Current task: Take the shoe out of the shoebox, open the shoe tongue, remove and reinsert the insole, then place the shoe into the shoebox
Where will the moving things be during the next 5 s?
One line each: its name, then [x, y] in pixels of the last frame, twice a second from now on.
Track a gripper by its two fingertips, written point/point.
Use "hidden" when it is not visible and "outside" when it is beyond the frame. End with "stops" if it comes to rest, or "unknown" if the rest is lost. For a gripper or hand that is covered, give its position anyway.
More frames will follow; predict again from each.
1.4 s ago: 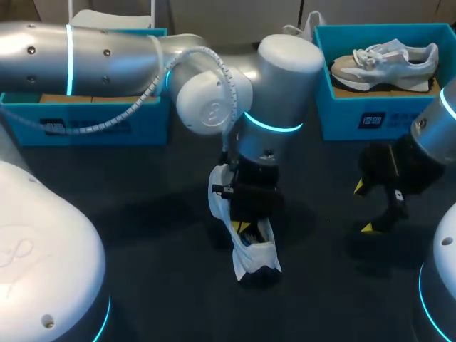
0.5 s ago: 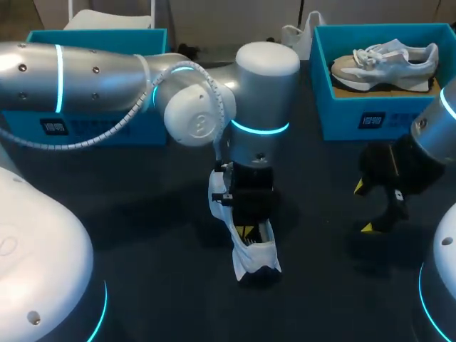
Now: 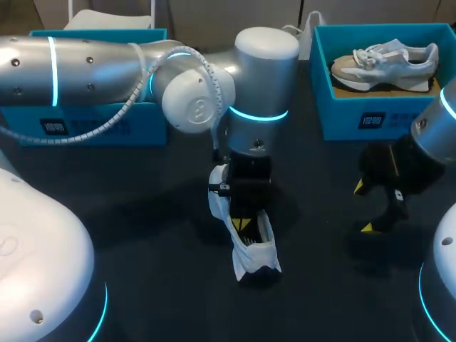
robot's left gripper: [239, 227]/[238, 227] [239, 227]/[238, 227] [236, 237]/[236, 237] [238, 237]/[237, 237] [255, 238]/[254, 238] [256, 249]/[256, 249] [255, 240]/[255, 240] [253, 226]/[252, 226] [257, 219]/[240, 226] [267, 215]/[230, 228] [268, 206]/[231, 217]

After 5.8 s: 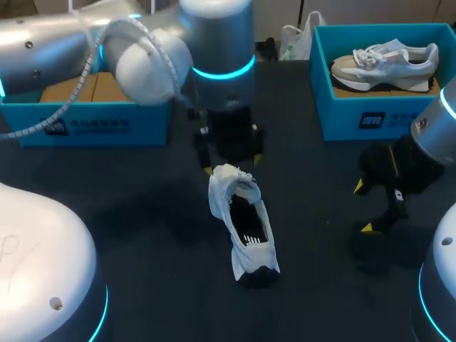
robot's left gripper: [250, 160]/[212, 171] [239, 141]/[210, 148] [239, 146]/[224, 150] [246, 161]/[238, 162] [246, 182]/[236, 183] [247, 193]/[237, 195] [243, 212]/[234, 213] [243, 212]/[234, 213] [253, 216]/[243, 218] [260, 192]/[226, 214] [256, 204]/[224, 233]

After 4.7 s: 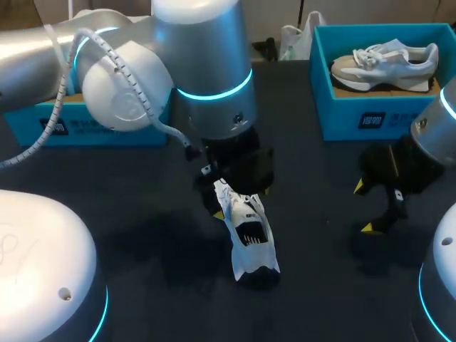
white sneaker with black logo: [244, 224] [244, 224] [244, 224] [244, 224] [244, 224] [244, 224] [244, 224] [244, 224] [246, 215] [241, 195] [222, 150]
robot's left gripper: [260, 192]/[223, 216] [257, 210]/[232, 246] [249, 204]/[244, 246] [249, 225]/[263, 264] [253, 237]/[265, 274] [257, 247]/[268, 284] [262, 259]/[268, 277] [261, 258]/[268, 278] [262, 267]/[264, 274] [255, 251]/[256, 258] [230, 199]/[231, 206]

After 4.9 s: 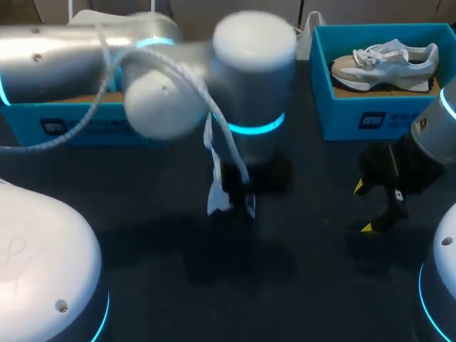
white sneaker with black logo: [229, 162] [195, 104] [170, 77] [131, 45] [92, 18] [75, 10] [53, 5] [56, 6] [66, 12] [66, 15] [69, 21]
robot's left gripper: [236, 212]/[236, 220] [203, 150]/[204, 157] [187, 139]/[187, 145] [126, 76]/[127, 82] [92, 47]/[92, 51] [74, 41]/[74, 45] [37, 31]/[36, 35] [26, 26]/[22, 30] [23, 31]/[17, 34] [15, 30]/[8, 33] [10, 29]/[3, 30]

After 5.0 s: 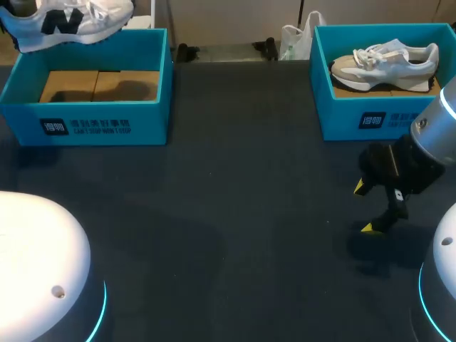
white sneaker with black logo: [69, 21] [73, 34] [75, 46] [78, 56] [81, 65] [82, 69] [83, 74] [85, 78] [85, 86] [88, 93] [95, 103]
robot's left gripper: [10, 29]/[3, 30] [17, 39]/[10, 40] [22, 51]/[15, 50] [22, 58]/[15, 57] [27, 64]/[20, 64] [32, 68]/[25, 68] [31, 78]/[24, 78] [30, 82]/[23, 82] [30, 91]/[23, 91] [34, 100]/[28, 99] [42, 107]/[35, 107]

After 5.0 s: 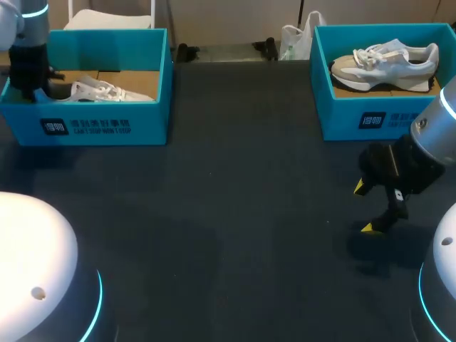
robot's left gripper: [42, 107]/[35, 107] [44, 111]/[38, 110] [55, 104]/[26, 103] [47, 86]/[12, 86] [30, 75]/outside [27, 78]/outside stops
robot's right gripper: [366, 232]/[359, 197] [366, 232]/[359, 197] [366, 232]/[359, 197] [366, 232]/[359, 197] [366, 232]/[359, 197] [369, 228]/[365, 194] [387, 163]/[397, 141] [383, 147]/[398, 132] [391, 80]/[422, 70] [388, 71]/[421, 62] [404, 49]/[439, 42]

